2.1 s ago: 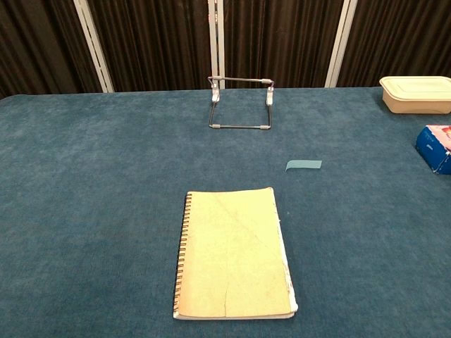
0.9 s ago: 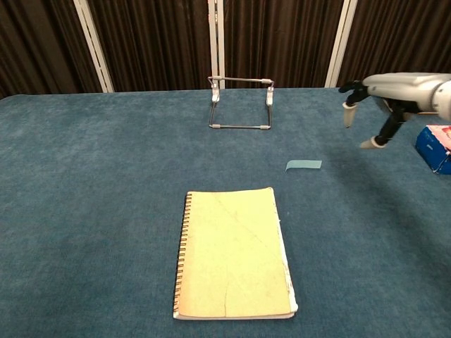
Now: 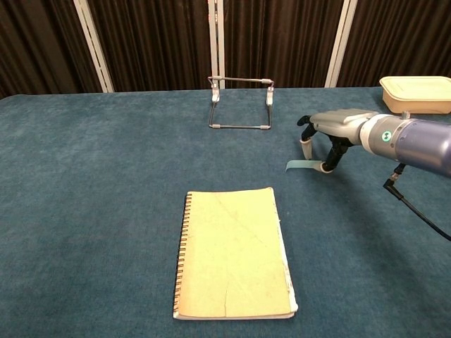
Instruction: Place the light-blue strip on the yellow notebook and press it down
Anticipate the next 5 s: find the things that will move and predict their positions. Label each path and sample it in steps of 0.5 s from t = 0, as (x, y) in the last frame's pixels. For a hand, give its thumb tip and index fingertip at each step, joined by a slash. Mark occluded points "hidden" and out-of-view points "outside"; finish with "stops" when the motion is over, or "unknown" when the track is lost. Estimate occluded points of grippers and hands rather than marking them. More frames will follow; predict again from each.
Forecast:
light-blue strip: (304, 164) (304, 164) (293, 161) (255, 184) (239, 216) (242, 223) stops
left robot hand: outside outside outside outside outside outside outside (37, 117)/(83, 110) (170, 174)/(201, 193) (216, 213)/(240, 230) (216, 218)/(239, 235)
right robot hand: (314, 165)/(309, 158) (315, 165)/(312, 161) (302, 158)/(300, 156) (265, 176)/(262, 174) (250, 204)/(242, 198) (264, 209)/(214, 165) (322, 156)/(258, 89) outside outside outside outside

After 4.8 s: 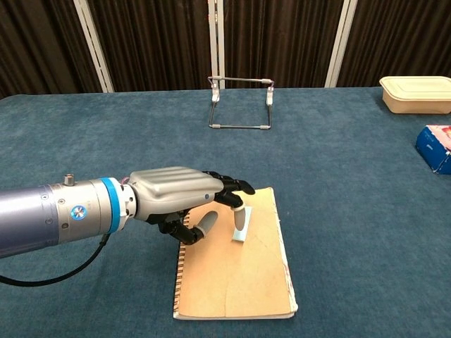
left robot hand: (216, 213)/(240, 230) (216, 226)/(239, 242) (214, 230)/(237, 245) (209, 230)/(232, 246) (212, 231)/(234, 247) (214, 229)/(237, 244) (214, 230)/(237, 244) (215, 231)/(238, 246) (214, 233)/(236, 248) (207, 232)/(230, 247) (204, 206)/(229, 219)

